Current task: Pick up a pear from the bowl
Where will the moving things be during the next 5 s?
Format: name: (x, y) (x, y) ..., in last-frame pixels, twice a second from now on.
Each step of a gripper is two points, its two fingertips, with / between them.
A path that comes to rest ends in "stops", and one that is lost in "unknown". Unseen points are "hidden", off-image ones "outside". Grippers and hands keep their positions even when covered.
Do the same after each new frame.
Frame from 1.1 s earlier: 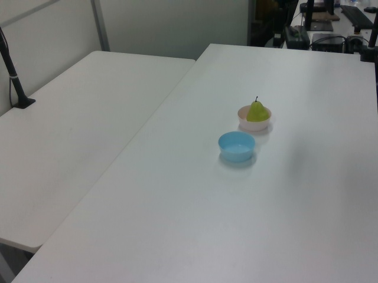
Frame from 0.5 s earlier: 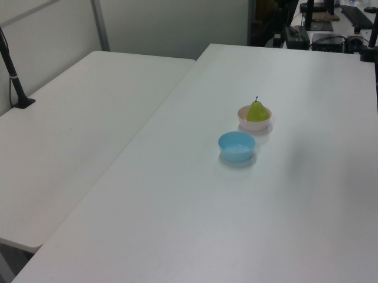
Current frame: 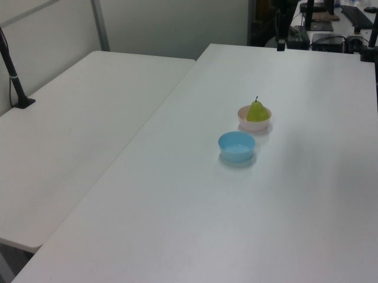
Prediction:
green pear: (258, 114) (258, 114) (258, 114) (258, 114) (258, 114) (258, 110) (259, 86) (262, 61) (266, 53) (264, 59) (264, 72)
gripper: (279, 42)/(281, 51) (269, 54)/(272, 66) (262, 82)/(261, 95) (262, 96)/(258, 109) (259, 108)/(256, 119) (258, 109)/(256, 117) (260, 81)/(256, 88) (263, 55)/(260, 61) (269, 45)/(268, 51) (264, 56)/(263, 62) (268, 69)/(265, 75)

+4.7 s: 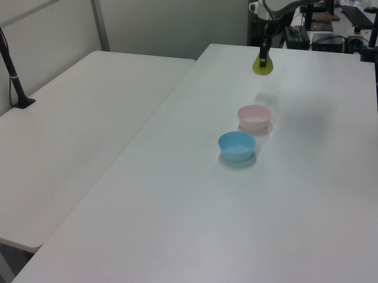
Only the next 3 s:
green pear: (263, 64) (265, 75) (264, 83) stops
gripper: (265, 61)/(263, 67) (267, 72)/(264, 78) (266, 79)/(263, 85) (265, 63)/(260, 73) (274, 34)/(270, 43) (283, 27)/(277, 37) (272, 41)/(268, 51)

